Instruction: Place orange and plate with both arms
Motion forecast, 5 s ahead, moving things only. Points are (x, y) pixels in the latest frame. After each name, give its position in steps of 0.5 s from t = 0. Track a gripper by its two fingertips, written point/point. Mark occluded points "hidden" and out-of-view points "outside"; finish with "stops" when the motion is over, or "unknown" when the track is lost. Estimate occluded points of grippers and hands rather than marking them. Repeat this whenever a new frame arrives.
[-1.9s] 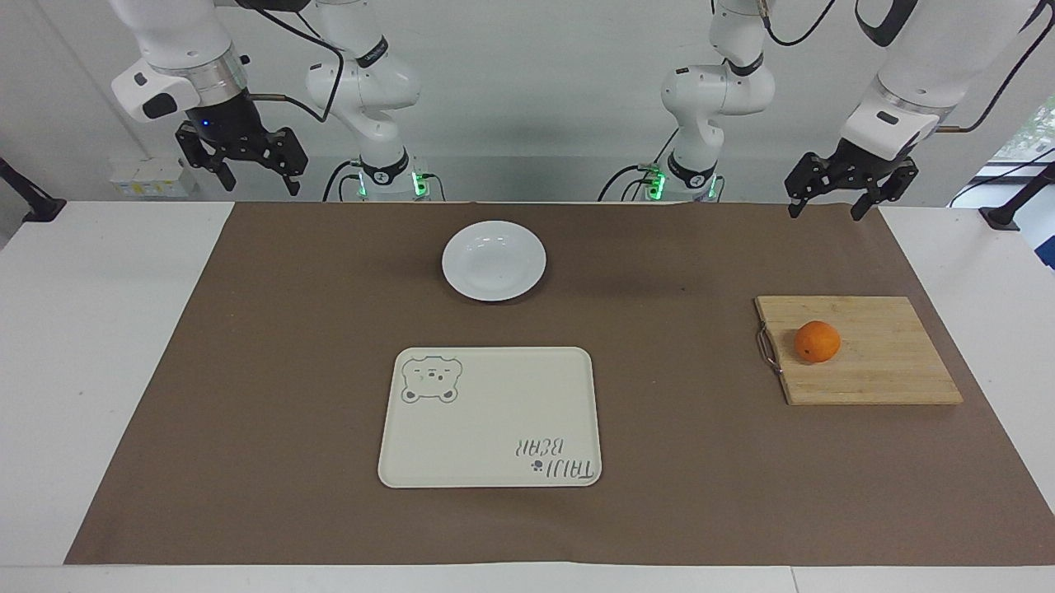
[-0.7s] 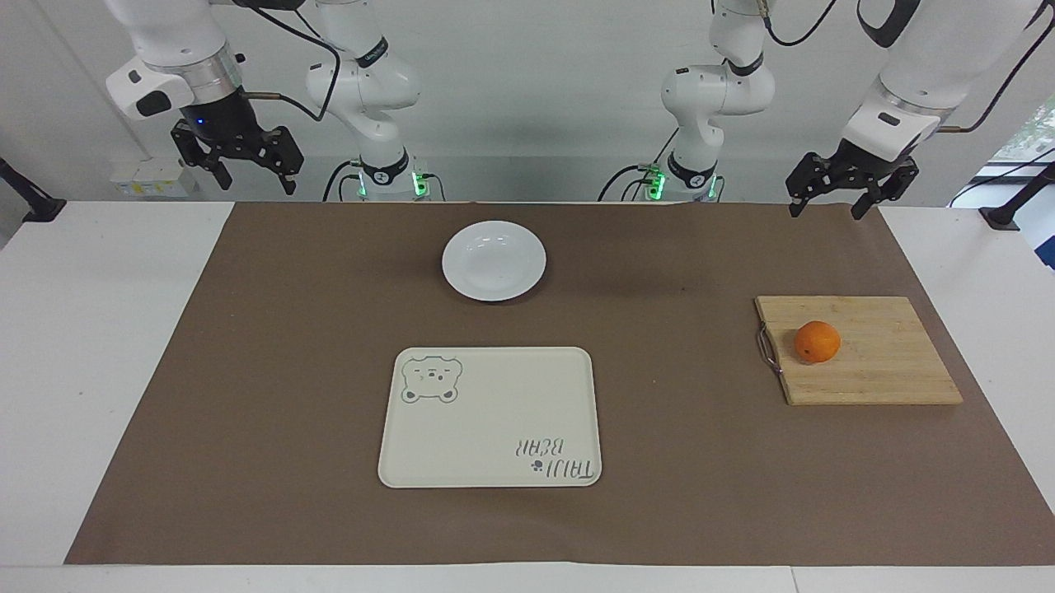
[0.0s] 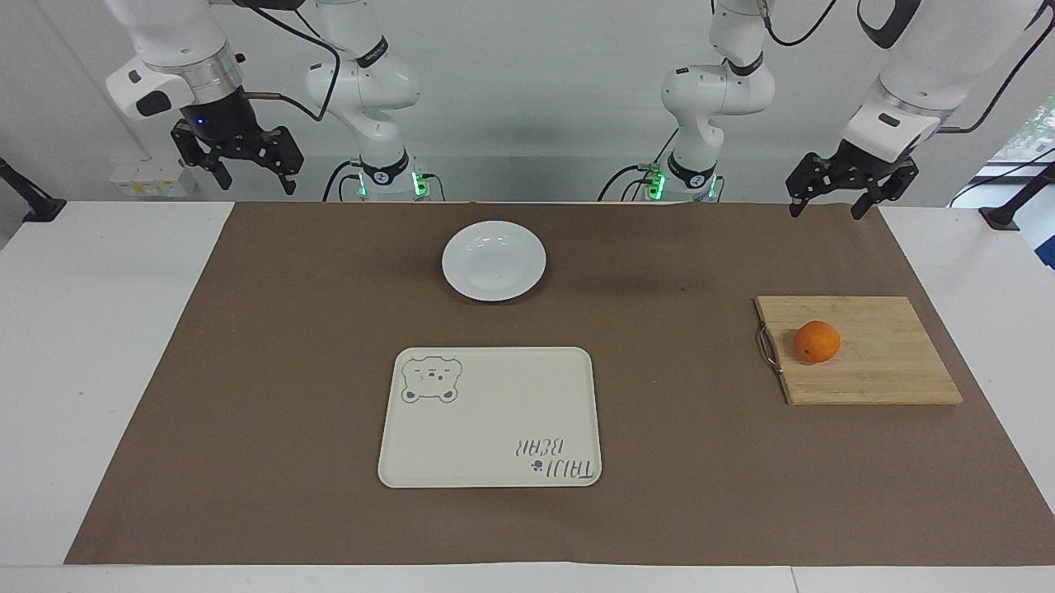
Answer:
robot's left gripper: (797, 212)/(854, 213) (797, 211)/(854, 212) (808, 212)/(864, 213) (833, 234)/(887, 239) (845, 258)/(899, 262) (837, 292)/(888, 295) (820, 321)/(869, 327) (805, 340)/(851, 345) (797, 343)/(841, 348) stops

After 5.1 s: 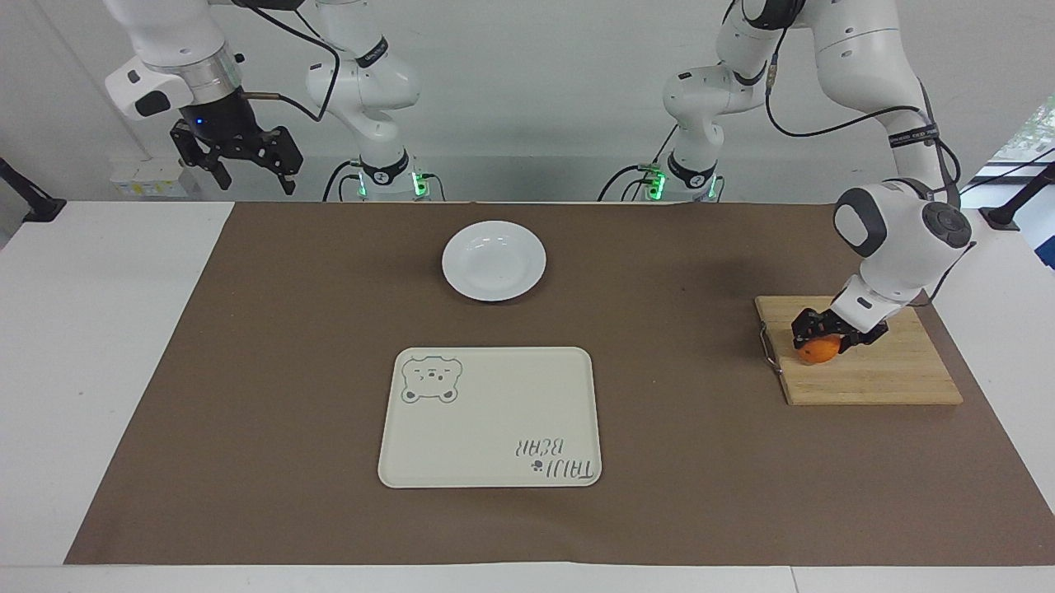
orange: (819, 343) (826, 339) (857, 300) (845, 275) (755, 274) (652, 258) (573, 251) (517, 244) (495, 246) stops
robot's left gripper: (799, 345)/(837, 348) (811, 339)/(850, 342) (835, 304)/(877, 305) (811, 277)/(854, 276) (710, 276)/(752, 271) (624, 259)/(665, 254) (541, 254)/(578, 249) (493, 249)/(528, 246) (473, 251)/(505, 248) (486, 255)/(527, 251) (562, 284)/(607, 279)

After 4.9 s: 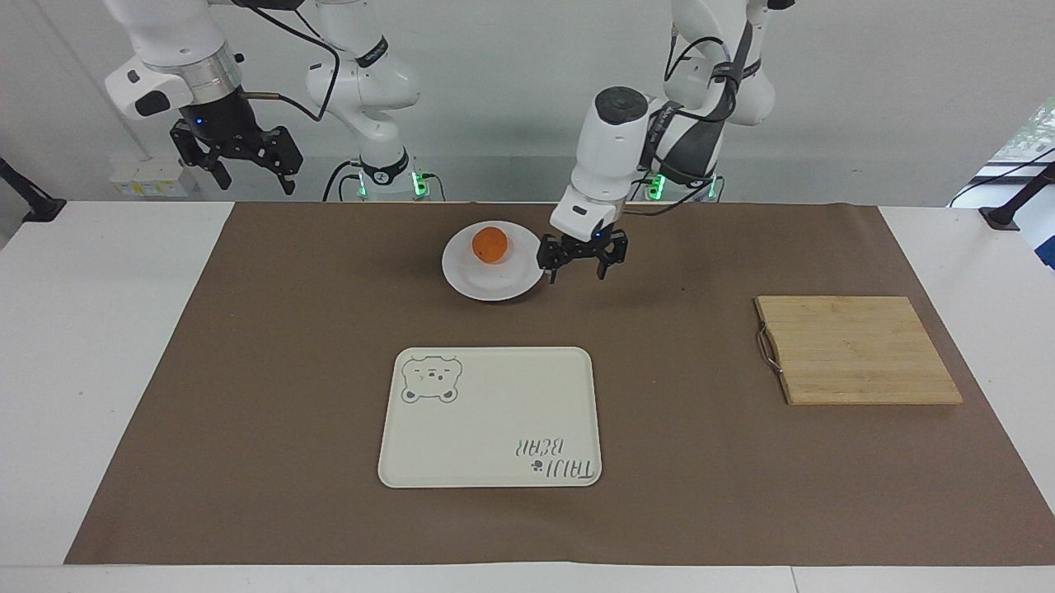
robot's left gripper: (547, 278)/(592, 274) (660, 287)/(709, 285) (765, 265)/(817, 267) (794, 226)/(849, 227) (791, 221)/(845, 223) stops
robot's right gripper: (228, 184)/(288, 189) (228, 184)/(288, 189) (228, 184)/(288, 189) (226, 184)/(285, 189) (221, 188)/(281, 193) (255, 200)/(311, 194) (332, 229)/(373, 210) (385, 265)/(414, 240) (411, 273)/(433, 249) (441, 274)/(462, 252) (444, 269)/(464, 249)

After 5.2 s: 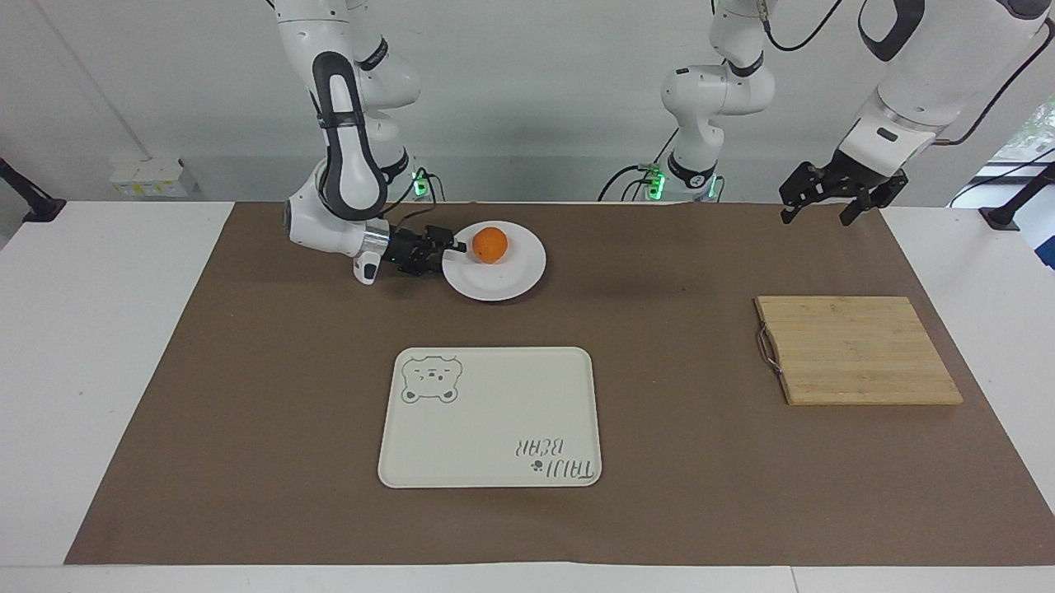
orange: (490, 244) (490, 244) (493, 244) (498, 247) (493, 248) (493, 280) (509, 338) (513, 399) (487, 409) (501, 412) (491, 410)
white plate: (493, 260) (493, 260) (498, 260) (501, 264) (496, 264) (495, 300) (499, 344) (501, 385) stops
robot's right gripper: (445, 268)/(465, 249) (457, 262)/(464, 256) (461, 260)/(462, 259) (461, 262)/(462, 261) (452, 282)/(453, 281) (459, 317)/(460, 316) (457, 357)/(459, 357) (458, 369)/(459, 368) (458, 377)/(459, 376) (457, 379)/(463, 376) (427, 380)/(453, 370)

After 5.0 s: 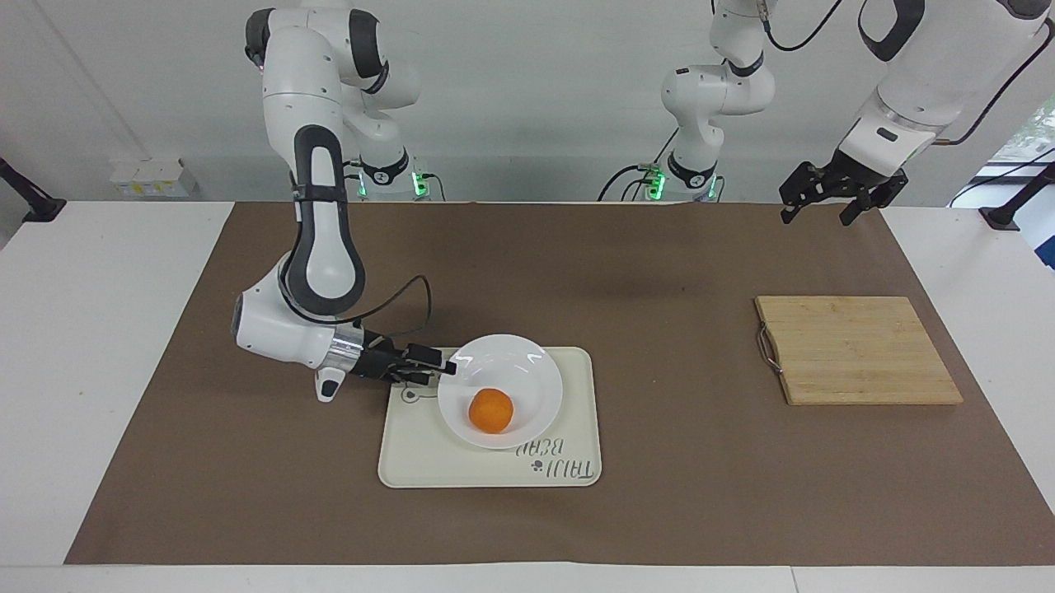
robot's right gripper: (429, 380)/(453, 370) (375, 371)/(414, 360) (315, 330)/(364, 322) (262, 287)/(317, 283) (245, 233)/(302, 232) (217, 186)/(279, 188) (236, 186)/(296, 189) (236, 185)/(296, 187) (228, 183)/(289, 184) stops

